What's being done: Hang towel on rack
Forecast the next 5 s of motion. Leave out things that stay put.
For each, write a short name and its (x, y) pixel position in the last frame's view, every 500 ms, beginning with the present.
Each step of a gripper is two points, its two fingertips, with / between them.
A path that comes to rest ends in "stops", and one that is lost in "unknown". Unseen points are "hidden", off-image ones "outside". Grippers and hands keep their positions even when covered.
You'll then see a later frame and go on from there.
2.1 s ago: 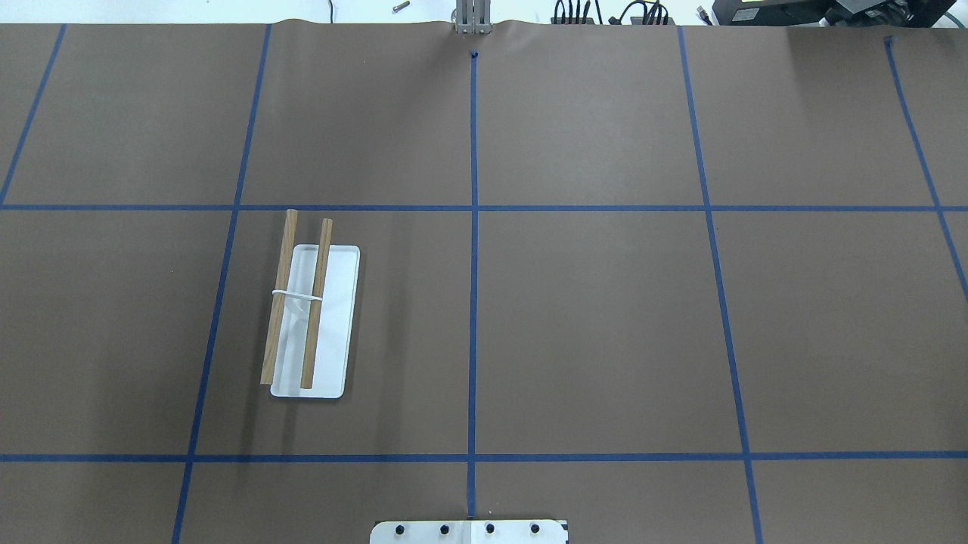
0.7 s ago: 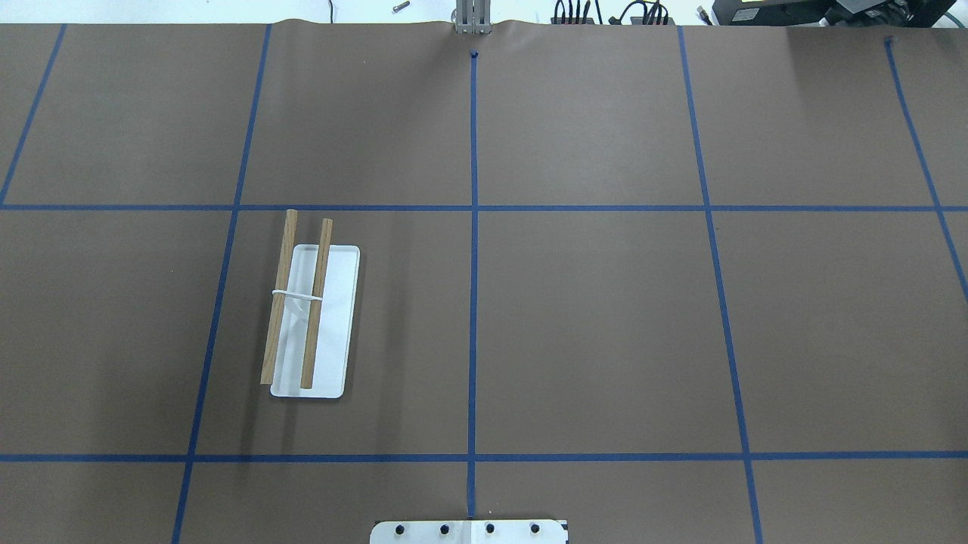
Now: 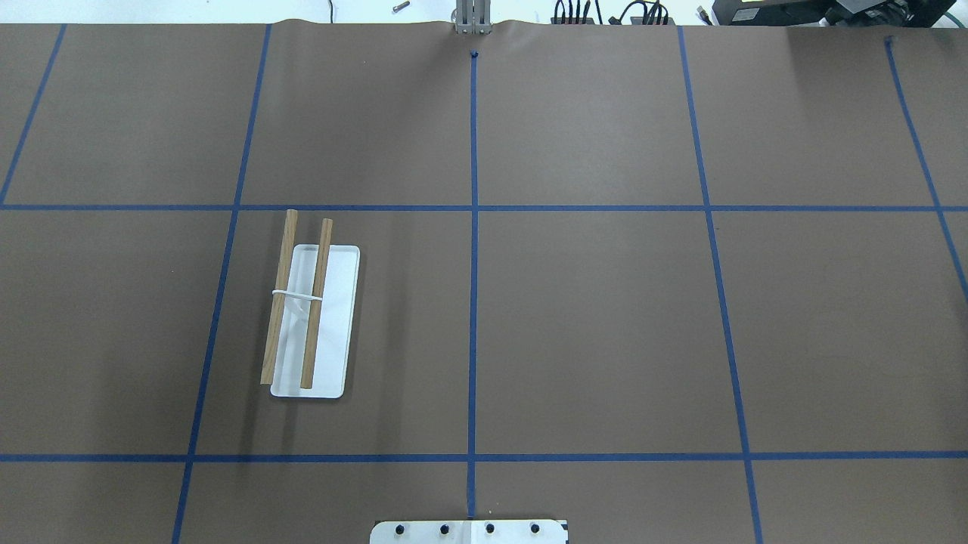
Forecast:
gray and blue towel: hidden hidden hidden hidden hidden hidden (944, 218) (864, 214) (753, 210) (679, 224) (619, 241)
robot's left gripper: outside outside outside outside outside outside outside outside/(3, 43) outside (19, 37)/outside (81, 73)/outside
robot's right gripper: outside outside outside outside outside outside outside (916, 129)/(917, 128) (793, 143)/(794, 143) (724, 159)/(725, 160) (648, 182)/(649, 182)

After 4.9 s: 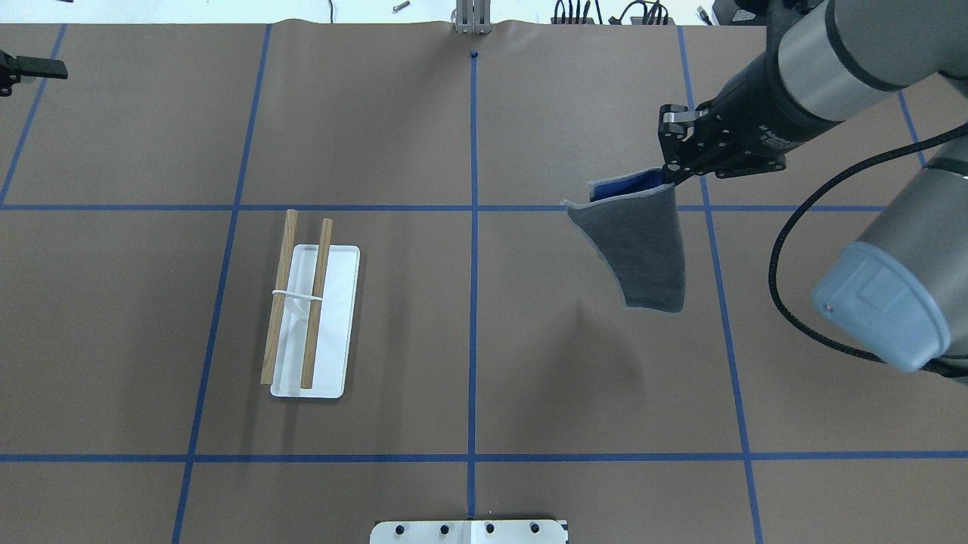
gray and blue towel: (637, 239) (577, 248) (534, 258) (501, 271) (466, 273) (447, 264) (437, 261) (432, 261) (431, 265) (422, 270) (401, 274)
robot's left gripper: (63, 65)/outside (150, 104)/(145, 7) (239, 128)/(237, 31) (278, 148)/(284, 53) (327, 182)/(340, 94) (341, 211)/(362, 124) (359, 244)/(382, 162) (370, 255)/(392, 181) (389, 239)/(396, 217) (389, 227)/(390, 225) (375, 235)/(375, 233)
robot's right gripper: (668, 177)/(669, 177) (603, 191)/(604, 191) (553, 204)/(554, 204) (515, 220)/(516, 221) (467, 216)/(468, 217) (449, 210)/(451, 210) (434, 204)/(435, 205) (428, 203)/(429, 203) (428, 203)/(429, 203) (413, 201)/(450, 209) (445, 214)/(531, 230)

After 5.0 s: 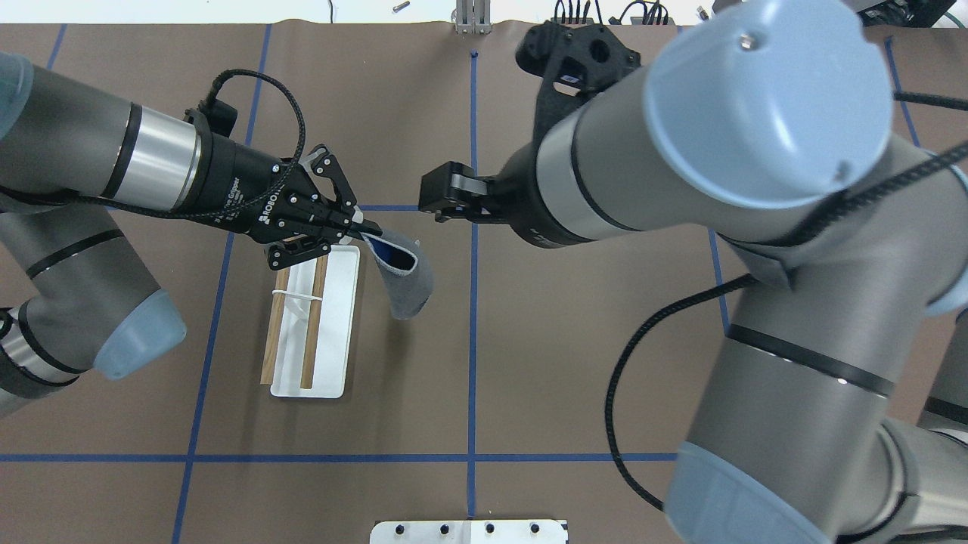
gray and blue towel: (401, 274) (344, 285) (319, 291) (292, 258) (278, 254) (285, 257) (303, 263) (311, 263) stops
robot's left gripper: (375, 235)/(375, 233) (331, 274)/(332, 273) (290, 280)/(291, 279) (237, 244)/(238, 244) (203, 250)/(204, 249) (201, 251)/(202, 251) (194, 253)/(210, 247) (144, 213)/(176, 196) outside/(32, 107) outside outside
robot's right gripper: (445, 214)/(531, 230) (576, 242)/(656, 246) (653, 232)/(729, 228) (716, 218)/(791, 210) (748, 213)/(823, 206) (821, 220)/(896, 212) (874, 214)/(948, 206) (911, 216)/outside (959, 215)/outside outside outside

